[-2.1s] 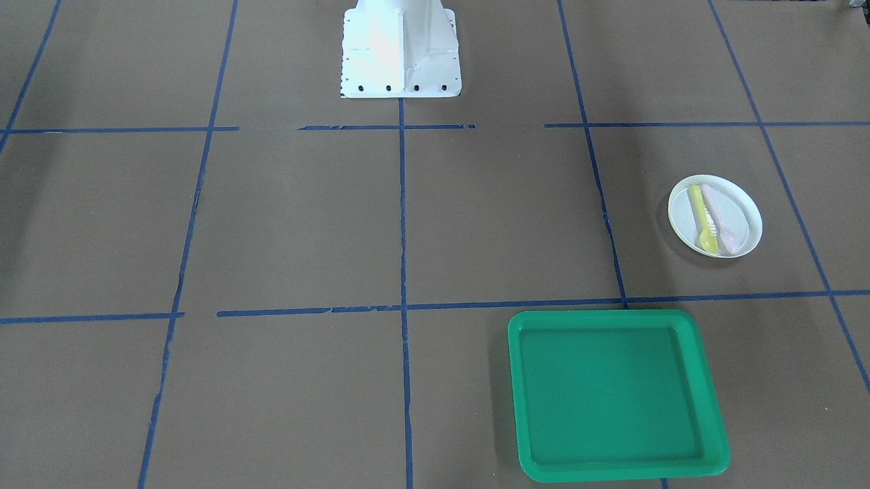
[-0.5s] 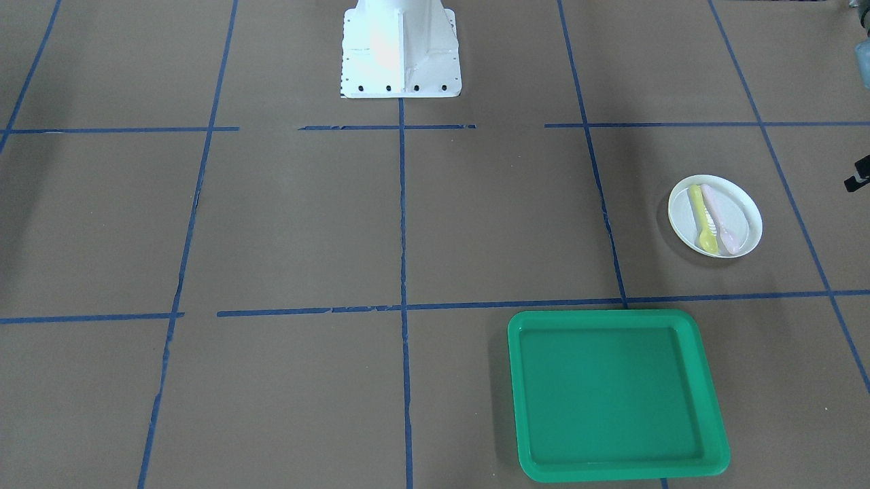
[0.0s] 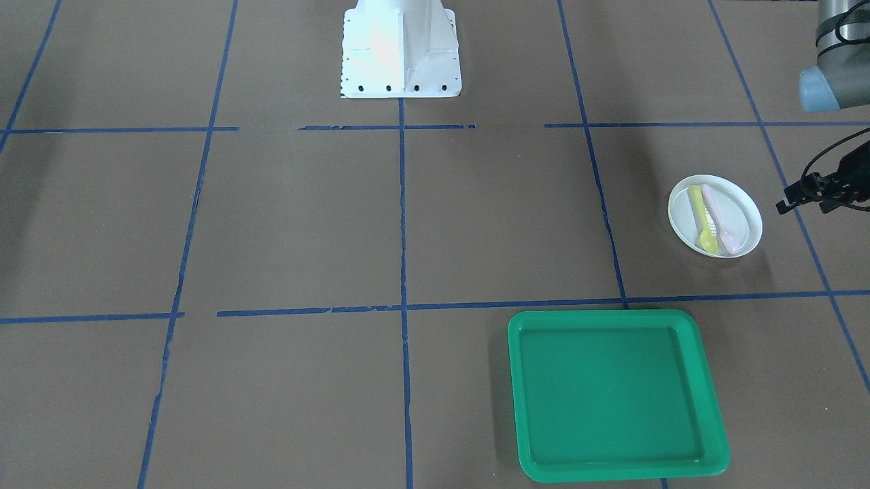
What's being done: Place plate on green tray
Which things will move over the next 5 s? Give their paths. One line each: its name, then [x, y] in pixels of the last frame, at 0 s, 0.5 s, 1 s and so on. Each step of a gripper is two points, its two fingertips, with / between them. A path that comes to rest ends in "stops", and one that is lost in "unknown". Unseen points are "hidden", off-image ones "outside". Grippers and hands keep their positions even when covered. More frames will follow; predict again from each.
white plate: [715, 216] [715, 216] [715, 216] [715, 216] [717, 210] [721, 195] [725, 181] [726, 191] [713, 248] [678, 336] [644, 366]
yellow plastic spoon: [703, 220] [703, 220] [703, 220] [703, 220] [704, 214] [707, 200] [710, 186] [712, 197] [701, 256] [667, 346] [635, 378]
pink plastic spoon: [720, 220] [720, 220] [720, 220] [720, 220] [722, 214] [724, 201] [727, 187] [728, 197] [716, 253] [682, 337] [648, 367]
robot's left gripper: [820, 210]/[780, 210] [774, 214]/[737, 216] [769, 215]/[734, 217] [769, 215]/[734, 218] [767, 216]/[737, 218] [752, 215]/[749, 215] [754, 184]/[753, 184] [768, 178]/[767, 178] [753, 239]/[752, 239] [716, 311]/[715, 311] [668, 346]/[667, 346]

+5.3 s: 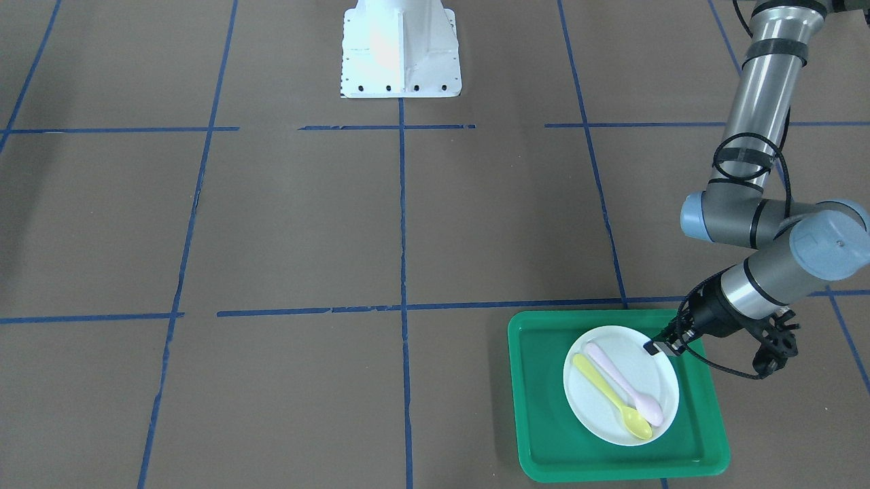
robot's left gripper: [649, 350]/[649, 350] [649, 343]/[640, 354] [670, 335]/[649, 359] [715, 304]/[691, 323] [783, 263]/[750, 269] outside/[834, 237] outside outside stops

